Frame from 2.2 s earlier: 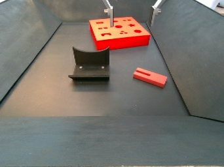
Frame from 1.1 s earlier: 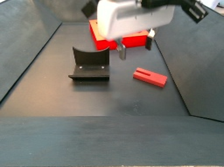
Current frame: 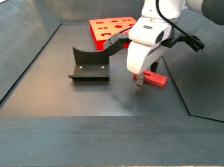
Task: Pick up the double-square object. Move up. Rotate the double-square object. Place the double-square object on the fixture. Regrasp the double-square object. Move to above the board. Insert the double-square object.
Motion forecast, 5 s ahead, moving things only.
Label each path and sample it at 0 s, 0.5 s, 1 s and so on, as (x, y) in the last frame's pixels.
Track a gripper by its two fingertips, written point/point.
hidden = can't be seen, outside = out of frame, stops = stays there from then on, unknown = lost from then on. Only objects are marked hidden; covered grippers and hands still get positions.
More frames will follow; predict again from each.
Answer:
red slotted double-square block: (150, 77) (150, 78) (149, 76) (149, 74) (152, 63) (147, 54) (148, 55) (148, 55) (145, 55) (141, 55) (139, 54)
gripper: (141, 83)/(152, 71) (143, 79)/(148, 74) (142, 78)/(147, 73) (142, 77)/(147, 72) (144, 65)/(149, 60) (140, 56)/(146, 51) (138, 55)/(148, 52) (137, 54)/(149, 53) (136, 53)/(150, 54) (137, 52)/(149, 55) (138, 51)/(149, 56)

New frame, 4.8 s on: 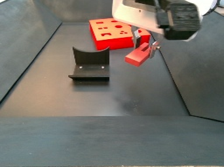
red slotted double-square block: (139, 54) (140, 54) (140, 53) (140, 52) (140, 51) (141, 51) (142, 52) (143, 53) (145, 54) (142, 62) (140, 70)
gripper: (137, 51)/(149, 56) (139, 50)/(148, 56) (140, 50)/(146, 57) (142, 50)/(143, 57) (145, 50)/(141, 56) (147, 51)/(139, 55) (148, 52)/(137, 54) (149, 53)/(136, 53) (149, 56)/(137, 56) (147, 70)/(135, 69) (144, 78)/(133, 78)

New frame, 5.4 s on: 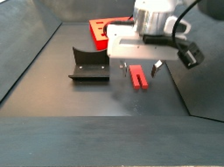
gripper: (151, 76)/(126, 75) (154, 63)/(127, 62) (157, 51)/(130, 52) (154, 51)/(131, 58) (150, 50)/(135, 60) (145, 48)/(140, 62) (141, 48)/(146, 62) (136, 48)/(151, 62) (133, 49)/(155, 61) (130, 51)/(157, 59) (129, 53)/(158, 57)

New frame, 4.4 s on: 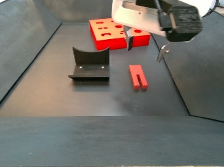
red slotted double-square block: (138, 76) (138, 76) (138, 76) (138, 76) (138, 76) (139, 76) (142, 66) (144, 52) (147, 38) (146, 21) (135, 12)
gripper: (130, 50)/(157, 59) (129, 52)/(158, 57) (129, 54)/(157, 55) (128, 64)/(155, 66) (127, 75)/(152, 76) (133, 79)/(144, 79) (134, 69)/(146, 69) (136, 58)/(148, 58) (138, 41)/(152, 42) (139, 23)/(154, 25) (126, 14)/(140, 14)

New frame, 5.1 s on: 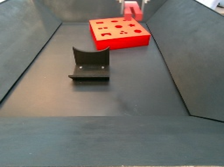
red slotted double-square block: (133, 10) (119, 9) (109, 14) (99, 18) (89, 17) (91, 34) (92, 52) (91, 59) stops
gripper: (124, 13)/(138, 13) (111, 12)/(125, 12) (102, 18)/(116, 18) (91, 22)/(106, 22) (83, 21)/(97, 21) (84, 38)/(97, 38) (85, 56)/(97, 56) (85, 65)/(96, 65) (75, 57)/(102, 57) (72, 39)/(101, 39) (71, 15)/(101, 14)

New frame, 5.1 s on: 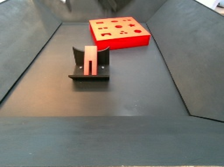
gripper: (72, 9)/(102, 8) (73, 6)/(102, 4) (73, 7)/(102, 4) (73, 7)/(103, 5) (73, 5)/(105, 4) (73, 4)/(105, 3) (75, 12)/(105, 10) (78, 35)/(106, 32) (80, 51)/(106, 48) (80, 57)/(105, 55) (87, 54)/(98, 53)

